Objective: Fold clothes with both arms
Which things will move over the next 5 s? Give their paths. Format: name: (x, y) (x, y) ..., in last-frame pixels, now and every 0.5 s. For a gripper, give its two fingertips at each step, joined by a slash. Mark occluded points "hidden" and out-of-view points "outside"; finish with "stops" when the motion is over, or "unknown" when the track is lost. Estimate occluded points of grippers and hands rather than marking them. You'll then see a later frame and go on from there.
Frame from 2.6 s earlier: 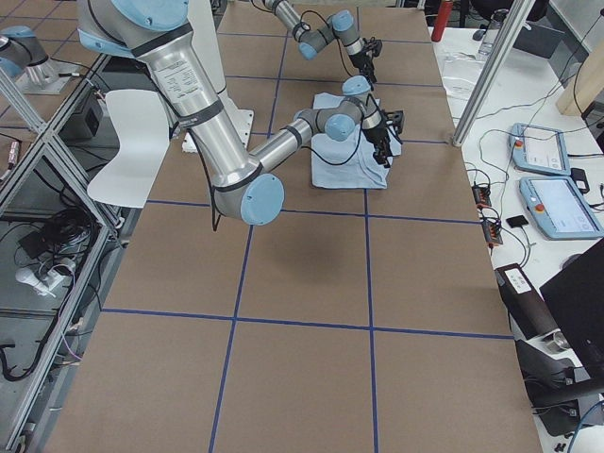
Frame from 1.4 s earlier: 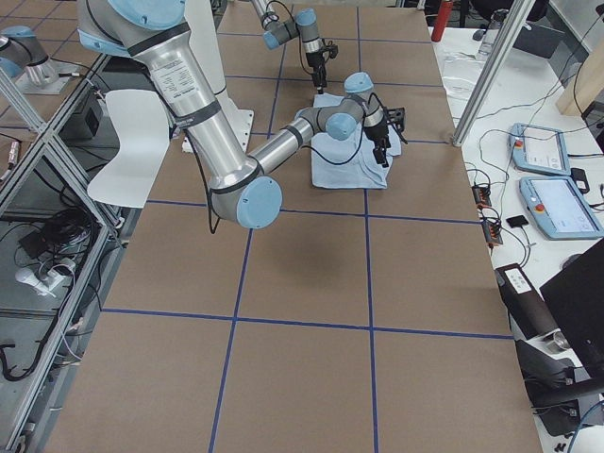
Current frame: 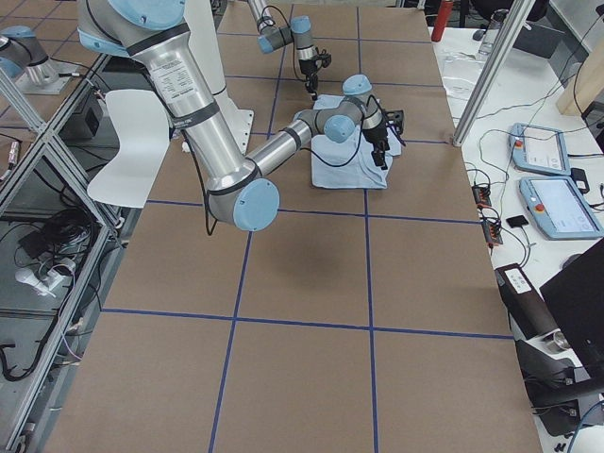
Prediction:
light blue shirt: (351, 141) (350, 133) (349, 125) (361, 118) (372, 112) (379, 108) stops
robot's left gripper: (316, 101)/(315, 102) (322, 94)/(322, 94) (346, 77)/(346, 77) (387, 72)/(387, 73) (415, 70)/(414, 70) (410, 58)/(407, 68) (405, 53)/(401, 65) (402, 54)/(398, 66) (399, 54)/(394, 65) stops
robot's right gripper: (387, 151)/(385, 169) (387, 150)/(385, 167) (381, 143)/(379, 161) (373, 132)/(370, 150) (363, 118)/(359, 136) (352, 108)/(346, 125) (349, 104)/(342, 119) (347, 102)/(345, 114) (348, 105)/(351, 112) (351, 113)/(356, 117) (351, 112)/(357, 115)

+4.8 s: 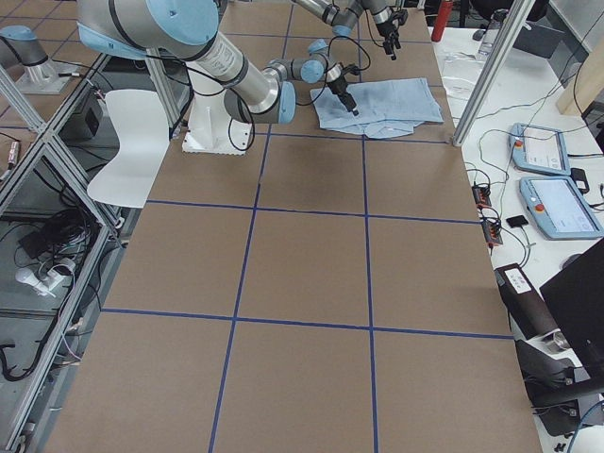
robot's right gripper: (351, 112)/(357, 116) (349, 112)/(355, 115) (348, 113)/(354, 116) (349, 114)/(355, 117) (353, 116)/(356, 117) (354, 115)/(355, 116) (357, 112)/(358, 112) (361, 124)/(361, 124) (362, 132)/(364, 134) (369, 132)/(374, 138) (370, 126)/(373, 136)

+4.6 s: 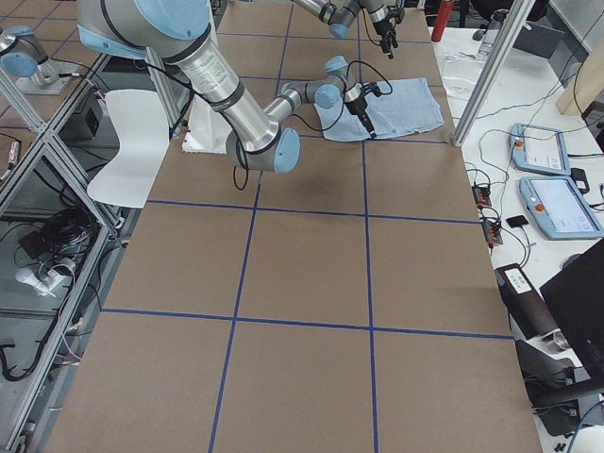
light blue shirt: (378, 110) (378, 110) (378, 110) (378, 110) (379, 110) (381, 110) (383, 110) (386, 110) (376, 115) (365, 121) (359, 124)
robot's left gripper: (396, 49)/(391, 60) (392, 50)/(387, 59) (380, 45)/(377, 52) (379, 45)/(375, 52) (378, 45)/(375, 51) (378, 45)/(374, 52) (377, 45)/(374, 51) (377, 45)/(373, 51) (377, 45)/(373, 52) (370, 50)/(367, 55) (335, 65)/(333, 67)
robot's right gripper: (370, 131)/(374, 138) (368, 124)/(370, 137) (354, 120)/(346, 135) (334, 115)/(323, 127) (330, 117)/(319, 127) (330, 119)/(321, 127) (329, 121)/(329, 121) (333, 125)/(333, 125) (326, 139)/(326, 139) (309, 135)/(309, 136) (302, 131)/(302, 131)

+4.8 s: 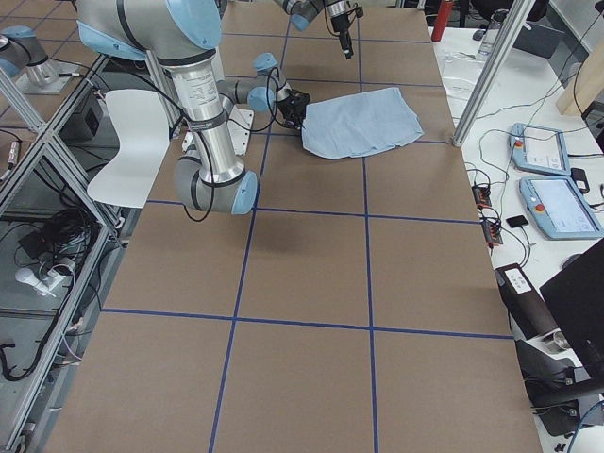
light blue shirt: (360, 124) (359, 124) (359, 124) (359, 124) (359, 124) (358, 124) (358, 124) (358, 124) (358, 124) (346, 126) (328, 129)
robot's left gripper: (352, 57)/(350, 61) (318, 78)/(319, 80) (296, 96)/(302, 99) (283, 106)/(288, 109) (278, 110)/(283, 113) (279, 112)/(284, 114) (283, 112)/(288, 115) (285, 114)/(289, 116) (287, 115)/(289, 116) (286, 108)/(286, 108) (277, 86)/(277, 86)
robot's right gripper: (304, 132)/(303, 132) (302, 131)/(302, 132) (302, 132)/(302, 132) (302, 131)/(302, 132) (302, 131)/(302, 131) (302, 131)/(302, 131) (302, 131)/(302, 131) (302, 131)/(302, 131) (301, 132)/(301, 132) (298, 130)/(298, 130) (269, 114)/(269, 114)

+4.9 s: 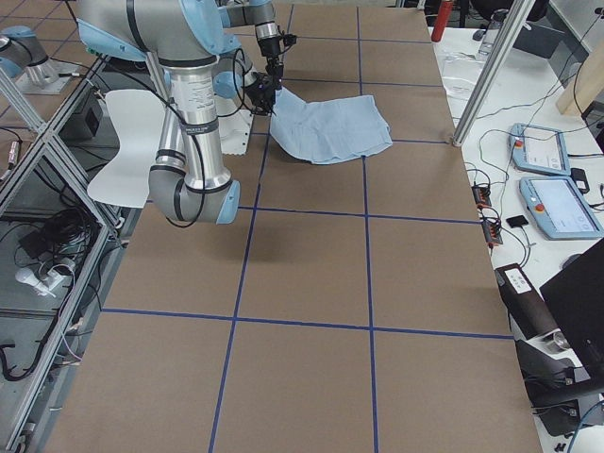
robot's left gripper: (280, 92)/(280, 92) (271, 74)/(271, 74) (293, 72)/(293, 72) (328, 77)/(328, 77) (352, 90)/(352, 90) (358, 96)/(358, 97) (359, 82)/(361, 89) (358, 74)/(359, 83) (353, 74)/(353, 83) (338, 88)/(338, 96) (323, 103)/(323, 107)
robot's right gripper: (275, 118)/(275, 118) (270, 108)/(269, 108) (299, 105)/(299, 105) (334, 112)/(333, 112) (354, 118)/(354, 118) (361, 125)/(361, 125) (366, 112)/(363, 123) (363, 113)/(360, 127) (364, 115)/(363, 130) (372, 121)/(372, 135) (373, 121)/(373, 136)

